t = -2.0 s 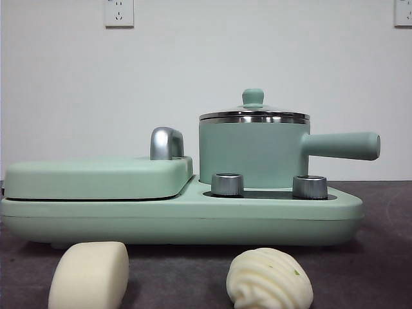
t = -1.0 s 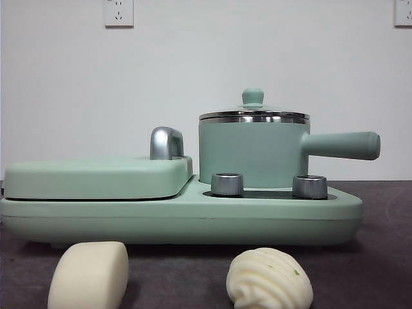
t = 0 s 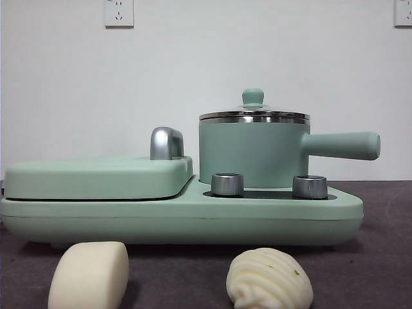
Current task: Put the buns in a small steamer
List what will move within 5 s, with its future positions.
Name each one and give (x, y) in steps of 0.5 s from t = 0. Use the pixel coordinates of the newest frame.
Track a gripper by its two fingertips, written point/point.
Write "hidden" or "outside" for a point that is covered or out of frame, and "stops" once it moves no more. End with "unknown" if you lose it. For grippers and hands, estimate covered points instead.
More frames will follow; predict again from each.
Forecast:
glass lid with green knob: (254, 109) (254, 109) (254, 109) (254, 109) (254, 109) (254, 109) (254, 109) (254, 108) (252, 103) (238, 81) (181, 60)
left gripper: outside outside (69, 8)/(74, 4) (128, 17)/(139, 1) (199, 46)/(220, 30) (240, 80)/(266, 69) (253, 101)/(277, 94) (259, 104)/(271, 101) (259, 97)/(271, 93) (244, 69)/(256, 64) (190, 43)/(202, 39)
right gripper: outside outside (361, 10)/(376, 17) (358, 12)/(375, 18) (356, 12)/(376, 18) (353, 9)/(376, 17) (351, 7)/(375, 16) (351, 7)/(375, 16) (351, 7)/(375, 16) (350, 9)/(373, 19) (319, 23)/(346, 40)

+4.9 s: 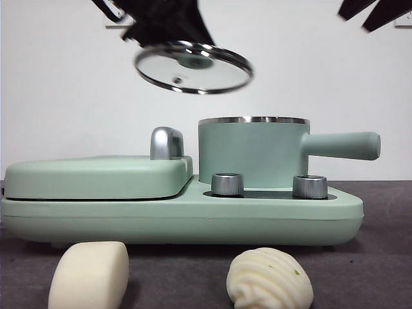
glass lid with green knob: (194, 66) (132, 35) (86, 22) (80, 22) stops
smooth pillow-shaped bun: (89, 280) (89, 280) (89, 280) (89, 280) (89, 280) (85, 279) (77, 268) (91, 294) (92, 292) (96, 281) (138, 193)
left gripper: (203, 50)/(214, 46) (143, 16)/(154, 13) outside outside outside outside outside outside outside outside outside
right gripper: (341, 17)/(365, 30) (234, 43)/(273, 81) (130, 70)/(207, 136) (58, 124)/(159, 175) (17, 198)/(140, 233) (23, 275)/(123, 289) (34, 237)/(121, 255) (50, 138)/(166, 175) (29, 248)/(147, 256) (62, 251)/(140, 254) (124, 167)/(175, 170)

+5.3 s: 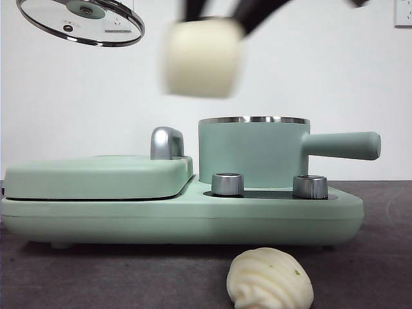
smooth pillow-shaped bun: (203, 57) (253, 46) (258, 84) hidden hidden hidden hidden hidden hidden hidden hidden
right gripper: (192, 23)/(240, 34) (244, 29)/(279, 33) (250, 76)/(273, 74) (235, 119)/(252, 118) (222, 143)/(260, 148) (236, 88)/(278, 96) (253, 15)/(289, 20) (267, 19)/(303, 40) (268, 84)/(298, 117) (283, 159)/(274, 195) (289, 242)/(260, 273)

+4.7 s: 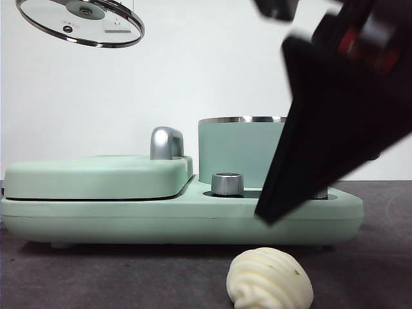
glass lid with green knob: (80, 22) (80, 22) (80, 22) (80, 22) (80, 22) (80, 22) (80, 22) (83, 21) (103, 17) (166, 22) (230, 53)
swirled scallion bun: (270, 283) (270, 281) (287, 215) (300, 104) (281, 16) (263, 88) hidden hidden hidden hidden hidden
left gripper: outside outside outside outside outside outside outside outside outside (206, 8)/(218, 5) (237, 37)/(249, 33)
right gripper: (296, 183)/(263, 220) (286, 276)/(259, 304) (312, 209)/(277, 223) (341, 114)/(292, 112) outside (254, 94)/(282, 95) (262, 133)/(289, 135) (277, 69)/(310, 76) (329, 21)/(367, 34) outside outside

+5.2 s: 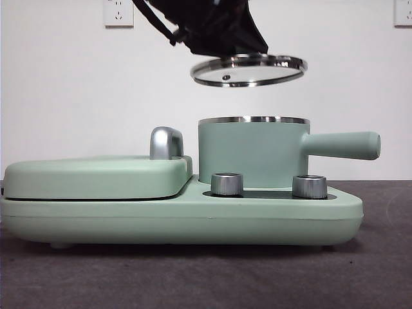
glass lid with green knob: (248, 68) (257, 97) (250, 105) (250, 107) (258, 108) (261, 108) (258, 107) (254, 107) stops
left gripper: (256, 55)/(267, 50) (263, 86)/(275, 82) (256, 97)/(267, 94) (256, 101)/(267, 98) (264, 102)/(276, 98) (267, 102)/(278, 98) (264, 102)/(275, 98) (260, 103)/(272, 100) (255, 102)/(272, 99) (234, 76)/(259, 64) (182, 53)/(211, 30)

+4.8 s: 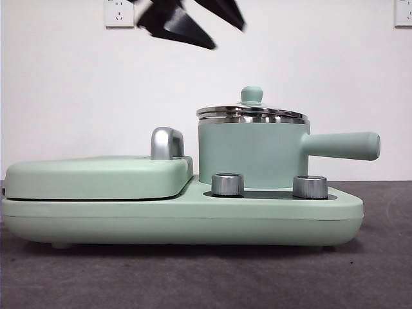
left gripper: (215, 48)/(244, 28) (125, 62)/(155, 35) (49, 64)/(81, 42) (55, 58)/(66, 49) (42, 51)/(47, 47) outside outside outside outside outside outside
right gripper: outside (381, 9)/(411, 27) (356, 22)/(395, 41) (367, 21)/(381, 30) (368, 19)/(375, 25) (367, 18)/(374, 24) (367, 18)/(374, 24) (364, 15)/(372, 21) (370, 11)/(375, 16) outside outside

